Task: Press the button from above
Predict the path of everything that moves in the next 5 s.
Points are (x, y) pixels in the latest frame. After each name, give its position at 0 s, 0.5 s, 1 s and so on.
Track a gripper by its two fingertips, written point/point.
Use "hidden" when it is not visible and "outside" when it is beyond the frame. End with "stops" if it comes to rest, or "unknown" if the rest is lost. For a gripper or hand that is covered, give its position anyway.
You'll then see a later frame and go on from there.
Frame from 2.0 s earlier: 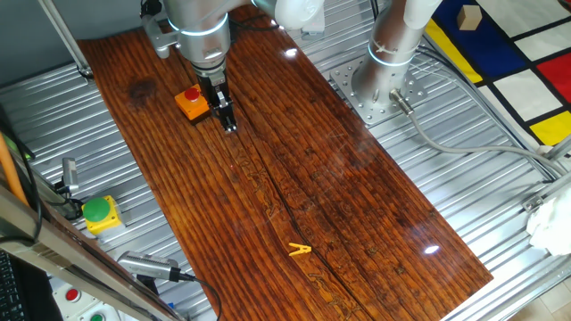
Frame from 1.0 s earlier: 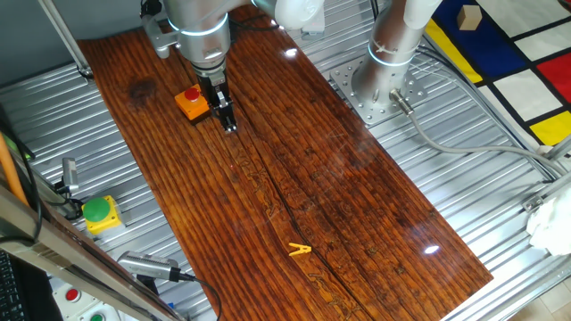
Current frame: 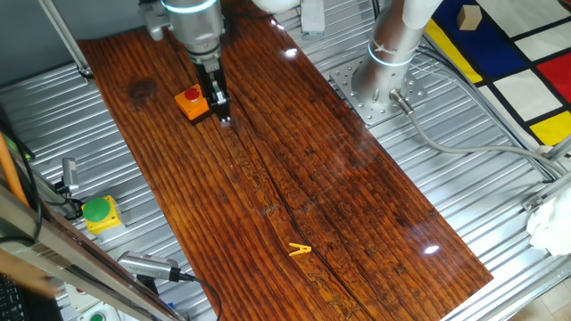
gripper: (225, 125)/(218, 111) (223, 121)/(221, 118) (222, 119)/(222, 119) (216, 113)/(216, 113) (207, 89)/(207, 89) (194, 85)/(194, 85) (181, 92)/(181, 92) (185, 89)/(185, 89) (190, 88)/(190, 88) (195, 93)/(195, 93) (192, 101)/(192, 101)

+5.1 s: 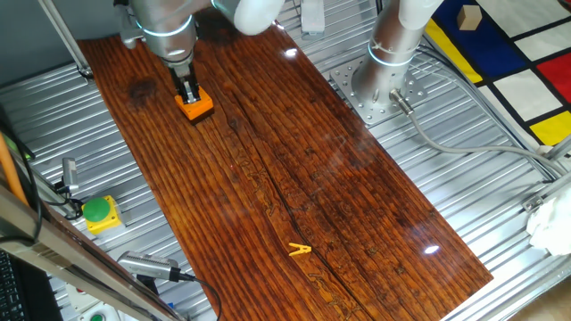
gripper: (192, 101)/(192, 101) (193, 97)/(193, 97) (194, 97)/(194, 96) (197, 100)/(194, 93) (199, 110)/(192, 92) (199, 116)/(191, 96) (198, 120)/(193, 98) (196, 125)/(193, 102) (198, 119)/(193, 96) stops

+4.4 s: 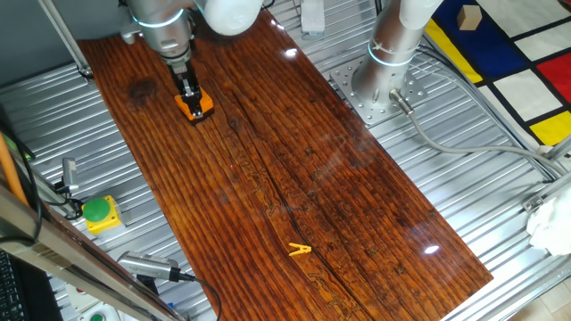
gripper: (199, 115)/(194, 93) (198, 116)/(193, 94) (198, 116)/(192, 95) (198, 117)/(192, 96) (197, 118)/(192, 97) (198, 119)/(192, 97) (198, 115)/(191, 93) (195, 117)/(190, 94) (198, 128)/(194, 104) (205, 137)/(201, 116) (212, 138)/(209, 122)

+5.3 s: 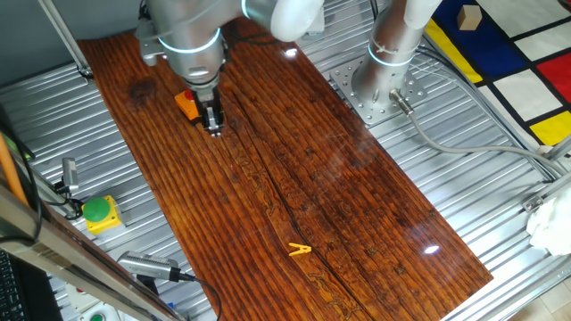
gripper: (218, 134)/(216, 126) (226, 134)/(224, 127) (234, 133)/(233, 126) (235, 133)/(233, 126) (235, 130)/(235, 128) (233, 130)/(233, 130) (218, 138)/(218, 138) (222, 135)/(222, 135) (231, 137)/(231, 137) (233, 137)/(233, 137) (235, 134)/(235, 134)

